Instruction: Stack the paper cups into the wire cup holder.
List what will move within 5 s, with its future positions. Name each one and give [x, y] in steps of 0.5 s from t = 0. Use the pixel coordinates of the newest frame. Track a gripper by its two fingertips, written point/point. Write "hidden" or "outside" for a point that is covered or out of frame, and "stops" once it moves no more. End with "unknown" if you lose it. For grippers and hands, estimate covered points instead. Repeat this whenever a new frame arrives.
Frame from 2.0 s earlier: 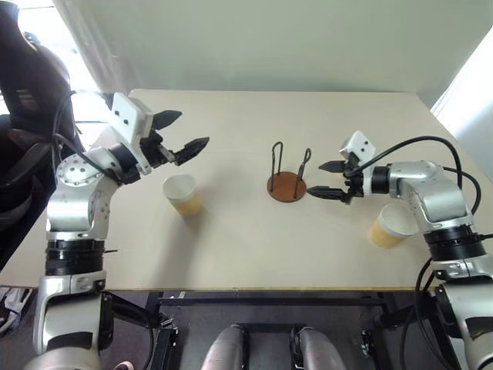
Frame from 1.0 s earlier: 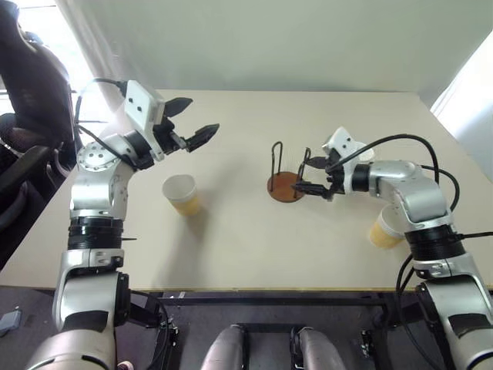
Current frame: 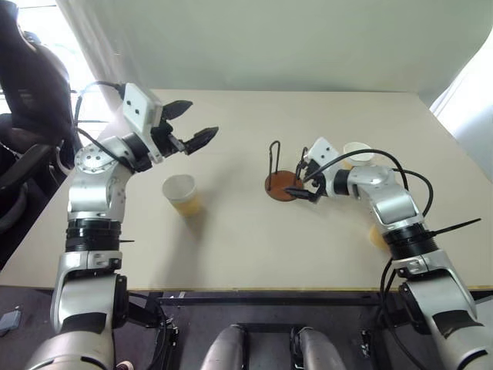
wire cup holder with wooden base: [285, 174] [285, 174] [285, 175] [287, 180] [289, 186] [291, 189] [291, 193] [284, 194] stops
left gripper: [193, 103]/[219, 127] [188, 118]/[202, 143] [187, 128]/[194, 154] [204, 143]/[207, 170] [217, 156]/[216, 184] [218, 158]/[217, 186] [219, 158]/[217, 186] [219, 158]/[217, 186] [218, 159]/[217, 186] [216, 161]/[216, 189] [209, 160]/[207, 191]
right gripper: [297, 166]/[283, 190] [295, 168]/[282, 189] [292, 174]/[284, 184] [294, 182]/[290, 186] [297, 187]/[293, 192] [299, 190]/[295, 195] [300, 196]/[297, 201] [294, 196]/[289, 203] [298, 189]/[293, 204] [304, 189]/[303, 205] [312, 183]/[310, 203]

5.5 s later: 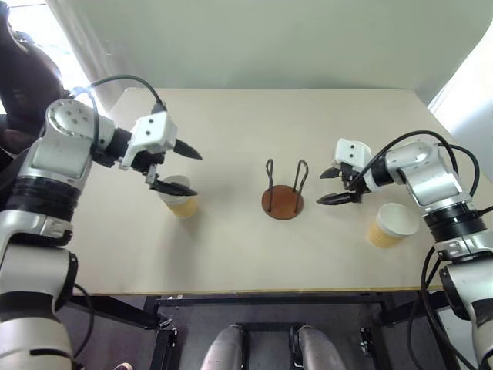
yellow and white paper cup: [178, 197] [178, 197] [178, 197] [178, 197] [178, 197] [178, 197] [178, 197] [178, 197] [178, 186] [220, 143] [267, 116]
yellow and white paper cup: [394, 226] [394, 226] [394, 226] [394, 226] [394, 226] [394, 226] [394, 226] [394, 226] [394, 226] [395, 226] [404, 231]
left gripper: [203, 159]/[198, 193] [187, 172]/[176, 206] [180, 180]/[166, 212] [182, 178]/[166, 209] [182, 179]/[165, 211] [176, 183]/[158, 214] [178, 187]/[161, 217] [173, 201]/[166, 211] [176, 193]/[172, 200] [218, 151]/[215, 158] [262, 125]/[259, 133]
right gripper: [319, 177]/[316, 201] [321, 179]/[319, 203] [324, 181]/[321, 205] [323, 179]/[321, 203] [321, 176]/[320, 200] [322, 175]/[320, 200] [322, 175]/[320, 200] [322, 175]/[320, 199] [337, 156]/[334, 183] [346, 153]/[347, 183] [352, 153]/[353, 183]

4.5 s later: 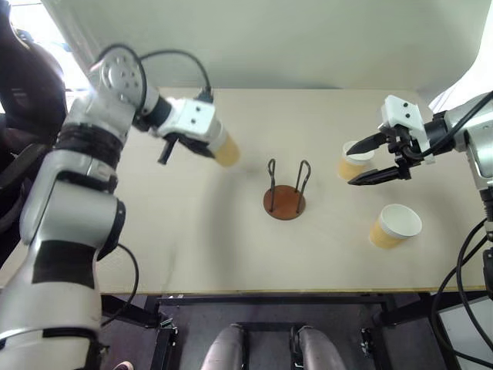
yellow and white paper cup: [220, 143] [267, 116] [286, 126] [290, 143] [298, 149] [296, 153] [296, 189] stops
yellow and white paper cup: [355, 160] [362, 162] stops
yellow and white paper cup: [395, 226] [404, 231] stops
left gripper: [218, 151]/[215, 158] [262, 125]/[259, 133] [279, 135]/[276, 142] [283, 150]/[280, 157] [290, 156]/[287, 163] [287, 157]/[283, 164] [308, 129]/[291, 160] [301, 96]/[295, 135] [265, 98]/[265, 131] [262, 102]/[261, 135] [259, 106]/[257, 139]
right gripper: [346, 153]/[347, 183] [352, 153]/[353, 183] [357, 155]/[357, 183] [357, 158]/[357, 187] [355, 158]/[357, 187] [354, 158]/[356, 187] [356, 158]/[357, 187] [358, 153]/[356, 181] [359, 149]/[356, 174] [360, 152]/[359, 175] [362, 155]/[362, 176]

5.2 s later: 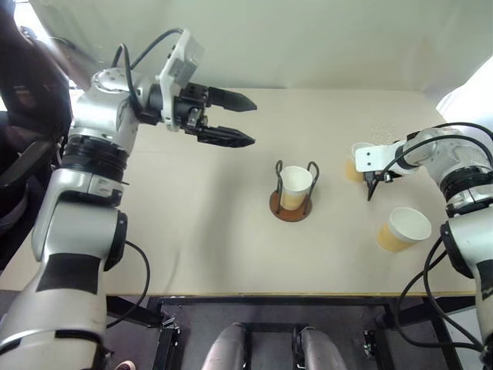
yellow and white paper cup: [362, 163] [359, 161] [347, 150] [330, 132] [313, 129] [306, 142] [302, 152] [303, 157] [300, 166] [299, 177] [298, 183]
left gripper: [257, 108]/[256, 141] [245, 126]/[242, 159] [239, 144]/[236, 176] [240, 158]/[236, 188] [242, 165]/[240, 194] [242, 166]/[240, 195] [239, 164]/[236, 194] [236, 165]/[234, 195] [236, 167]/[234, 197] [244, 159]/[241, 189] [252, 153]/[247, 184]
right gripper: [362, 156]/[363, 176] [363, 162]/[363, 169] [354, 153]/[354, 160] [340, 138]/[340, 146] [327, 135]/[326, 144] [320, 148]/[319, 156] [315, 157]/[315, 165] [315, 162]/[316, 169] [309, 169]/[314, 178] [327, 168]/[334, 189] [353, 181]/[362, 207]

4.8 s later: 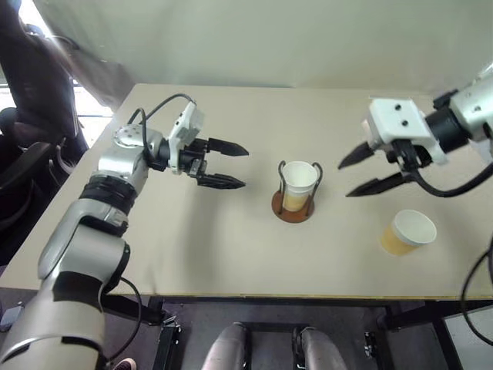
yellow and white paper cup: [408, 231] [408, 231] [408, 231] [408, 231] [409, 231] [381, 179] [355, 142] [329, 131] [316, 138] [315, 147] [310, 159]
left gripper: [250, 153]/[246, 184] [255, 151]/[250, 183] [253, 152]/[248, 183] [255, 153]/[249, 185] [253, 153]/[248, 184] [247, 160]/[243, 191] [246, 163]/[243, 193] [250, 162]/[247, 192] [253, 160]/[248, 191] [251, 159]/[246, 189] [250, 157]/[246, 188]
right gripper: [337, 168]/[345, 196] [376, 199]/[387, 225] [403, 223]/[415, 247] [413, 226]/[426, 251] [419, 238]/[423, 246] [392, 187]/[395, 194] [367, 152]/[369, 159] [342, 141]/[343, 149] [329, 148]/[330, 155] [327, 156]/[329, 163] [321, 166]/[323, 173]

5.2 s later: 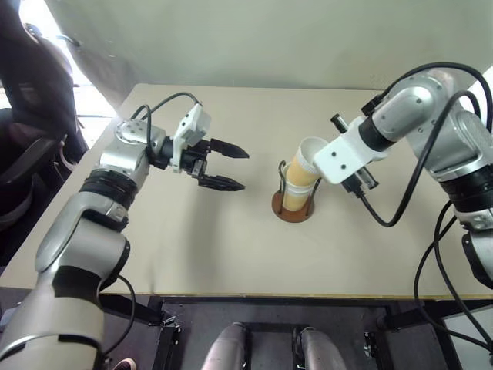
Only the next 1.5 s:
yellow and white paper cup: [307, 163] [300, 176] [298, 179] [296, 178]
left gripper: [250, 156]/[246, 187] [250, 156]/[246, 187] [238, 143]/[239, 167] [213, 123]/[226, 142]
right gripper: [319, 170]/[320, 177] [308, 167]/[315, 177] [334, 124]/[332, 135] [361, 125]/[354, 133]

